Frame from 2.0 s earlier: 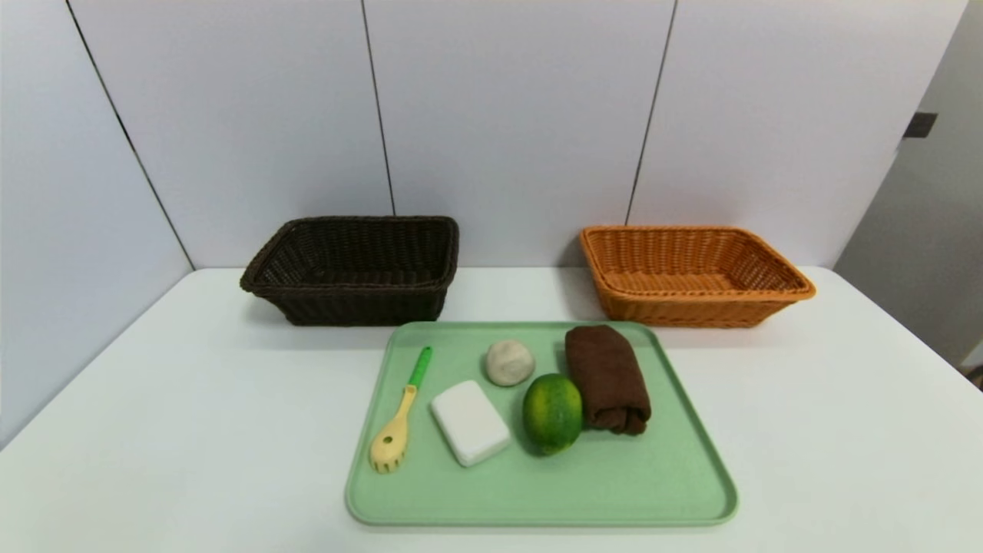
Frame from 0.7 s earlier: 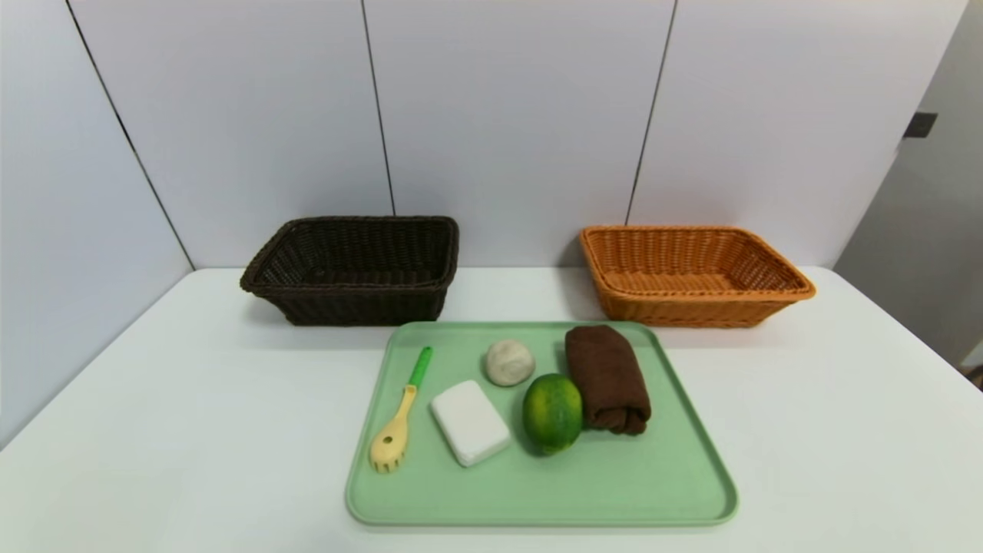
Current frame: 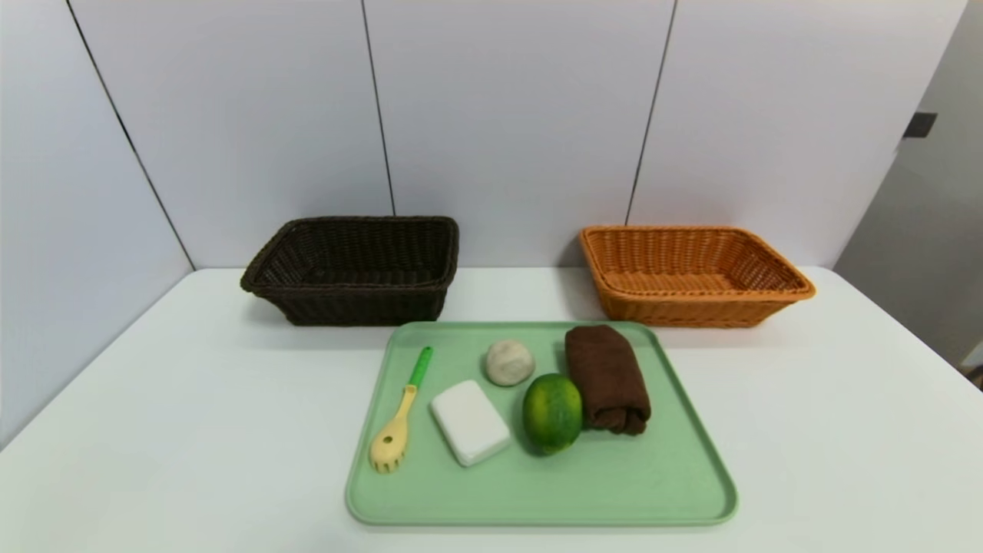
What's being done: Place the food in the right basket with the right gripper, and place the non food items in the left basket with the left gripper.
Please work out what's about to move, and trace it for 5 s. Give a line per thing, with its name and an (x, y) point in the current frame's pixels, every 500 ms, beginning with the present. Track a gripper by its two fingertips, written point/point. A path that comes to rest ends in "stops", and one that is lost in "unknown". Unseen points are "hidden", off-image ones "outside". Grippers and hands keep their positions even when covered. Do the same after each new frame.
robot's left gripper: outside outside outside/(83, 303) (188, 313)/(269, 319) (311, 316)/(390, 318) (368, 330)/(443, 336) (379, 351)/(451, 358) (385, 358)/(456, 363) (390, 362)/(461, 366) (394, 367)/(463, 370) (395, 371)/(464, 374)
robot's right gripper: outside outside outside (840, 342)/(921, 308) (735, 326)/(805, 295) (698, 318)/(766, 291) (694, 327)/(762, 301) (695, 337)/(763, 310) (697, 345)/(764, 317) (699, 353)/(766, 326) (691, 345)/(758, 319)

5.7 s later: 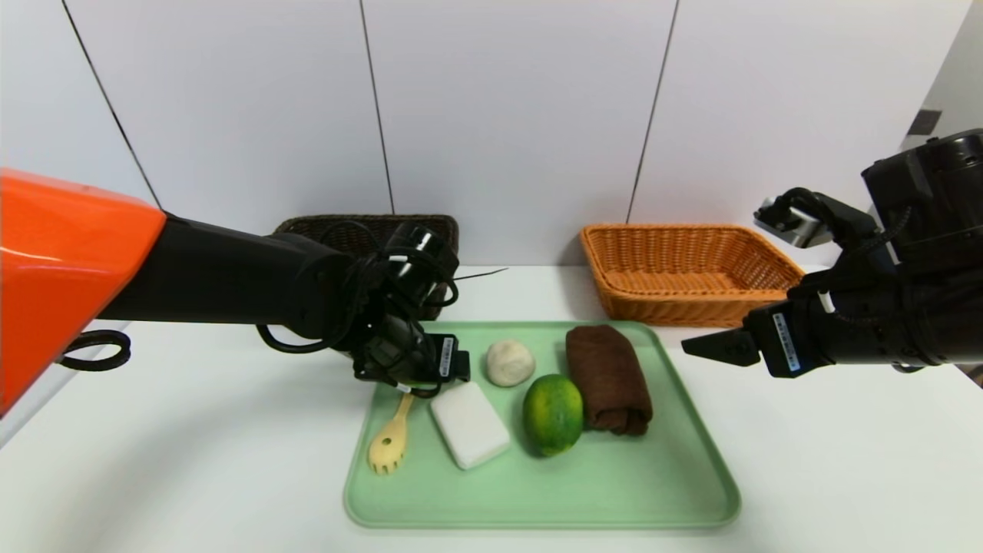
yellow pasta spoon with green handle: (399, 416) (399, 416) (399, 416) (399, 416) (399, 416) (405, 417) (412, 412) (401, 403) (374, 400) (324, 338) (273, 275)
robot's left gripper: (397, 372)/(466, 375) (398, 357)/(466, 360) (397, 362)/(466, 366) (396, 367)/(465, 371) (401, 369)/(462, 373) (430, 369)/(435, 370) (429, 362)/(433, 363) (424, 344)/(428, 344) (407, 349)/(412, 350) (357, 305)/(362, 307) (341, 241)/(344, 245)

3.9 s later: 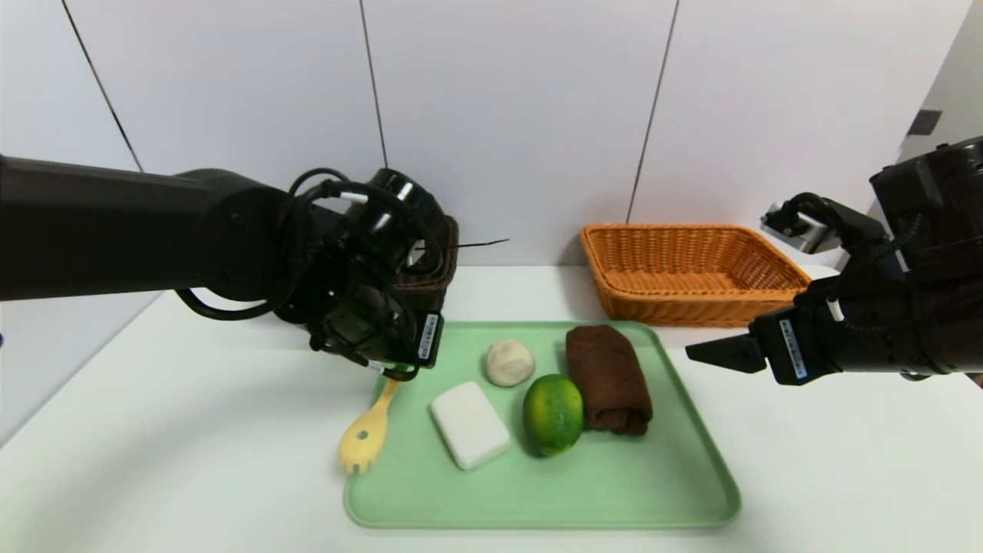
yellow pasta spoon with green handle: (381, 409) (331, 346) (280, 283) (267, 248) (309, 237) (326, 249) (337, 249) (338, 253) (352, 286) stops
robot's left gripper: (409, 351)/(414, 351) (364, 313)/(368, 316) (341, 247)/(345, 251) (327, 228)/(329, 232) (358, 217)/(360, 220) (371, 230)/(373, 233) (378, 229)/(380, 232) (378, 235)/(380, 238) (371, 220)/(388, 245) (351, 193)/(390, 220) (309, 203)/(370, 215)
robot's right gripper: (695, 354)/(762, 328) (696, 354)/(763, 328) (697, 353)/(764, 327) (698, 356)/(766, 330) (697, 364)/(765, 337) (699, 366)/(766, 339) (700, 373)/(767, 345) (702, 377)/(769, 349) (702, 378)/(769, 351) (705, 369)/(773, 341) (720, 348)/(790, 321)

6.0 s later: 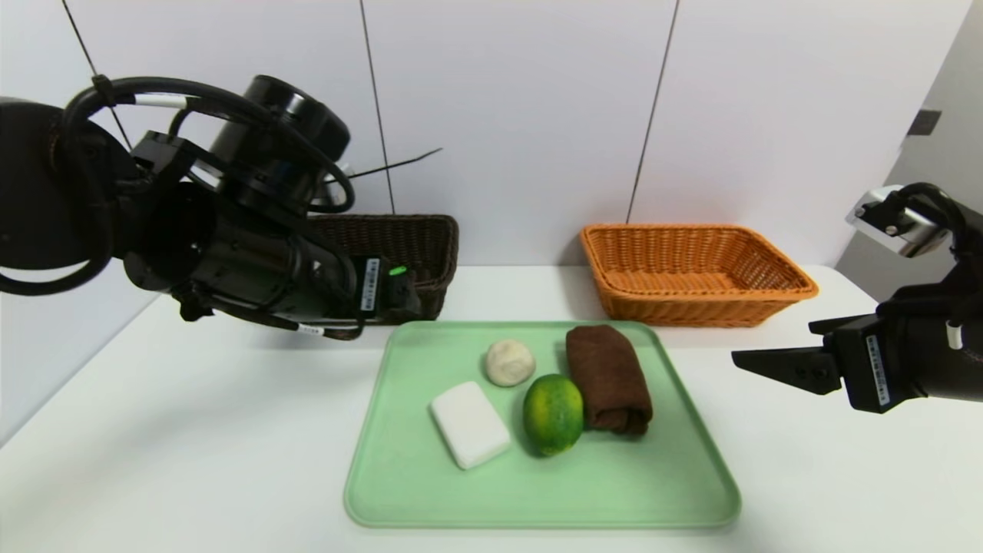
white rectangular soap bar: (470, 422) (470, 422) (470, 422) (470, 422) (470, 422) (470, 422) (469, 423) (462, 423) (439, 390) (390, 286) (401, 239)
robot's left gripper: (326, 303)/(409, 301) (400, 366)/(491, 362) (427, 392)/(514, 381) (428, 398)/(510, 386) (424, 406)/(503, 394) (425, 417)/(504, 404) (425, 419)/(501, 406) (441, 419)/(486, 411) (417, 389)/(465, 382) (371, 273)/(419, 275) (389, 210)/(430, 214)
robot's right gripper: (740, 360)/(811, 330) (746, 371)/(818, 342) (756, 379)/(828, 350) (764, 384)/(838, 357) (766, 387)/(839, 360) stops

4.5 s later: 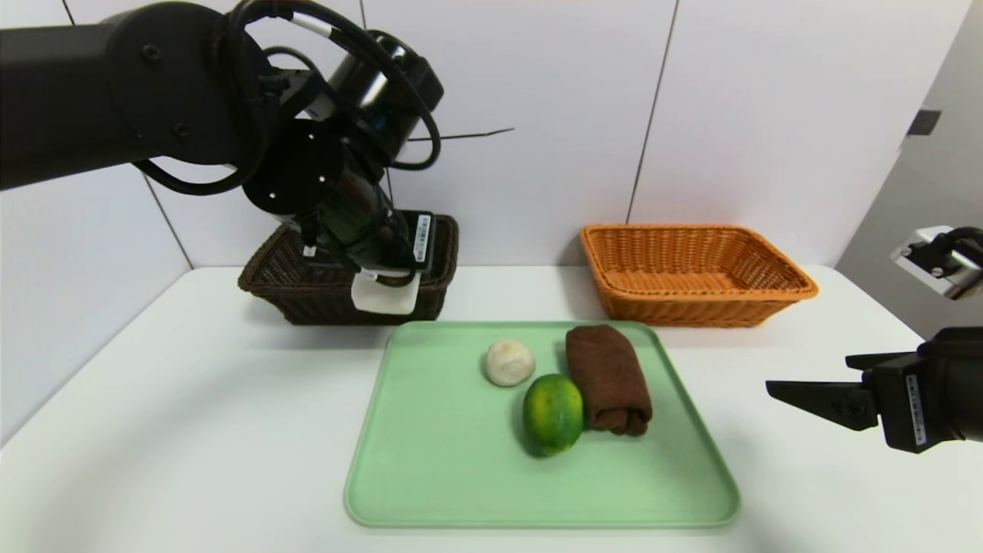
white rectangular soap bar: (387, 280) (401, 236) (384, 247) (381, 262) (379, 270) stops
robot's left gripper: (372, 265)/(420, 268) (389, 210)/(430, 213) (373, 225)/(408, 226) (367, 244)/(401, 245) (361, 248)/(403, 249) (343, 231)/(399, 231) (305, 208)/(375, 200) (298, 231)/(382, 220) (273, 323)/(371, 326) (238, 370)/(341, 380) (235, 368)/(339, 378)
robot's right gripper: (774, 389)/(848, 364) (772, 389)/(846, 363) (770, 401)/(843, 375) (771, 403)/(844, 376) (770, 405)/(843, 378) (771, 405)/(844, 379) (776, 402)/(849, 375) (780, 395)/(854, 367) (746, 375)/(813, 341) (636, 321)/(698, 289) (532, 328)/(590, 296)

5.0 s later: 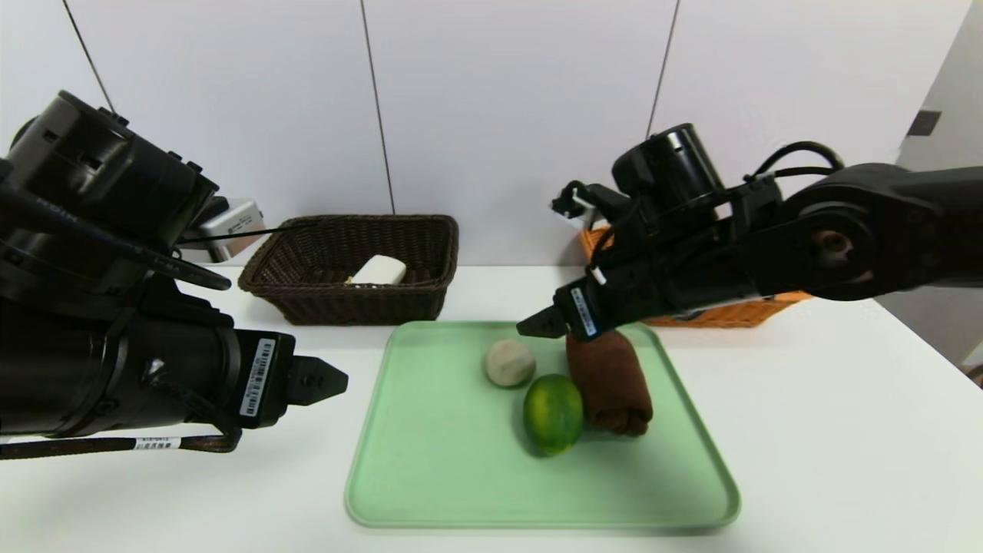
white steamed bun: (508, 363) (508, 363) (508, 363) (510, 351) (545, 274) (615, 207) (658, 226) (656, 248) (654, 271) (653, 280) (653, 280)
robot's left gripper: (235, 368)/(339, 378) (239, 366)/(342, 376) (243, 366)/(346, 376) (243, 366)/(346, 376) (241, 367)/(344, 377) (242, 366)/(345, 375) (243, 366)/(346, 376) (243, 366)/(346, 376) (242, 363)/(345, 373) (266, 335)/(365, 341) (350, 314)/(444, 320)
robot's right gripper: (532, 328)/(590, 296) (488, 360)/(544, 325) (490, 370)/(529, 344) (506, 356)/(508, 355) (536, 274)/(538, 273) (621, 196)/(623, 196) (667, 224)/(669, 223) (652, 254)/(685, 247) (654, 243)/(705, 233) (696, 212)/(765, 201) (738, 226)/(821, 220)

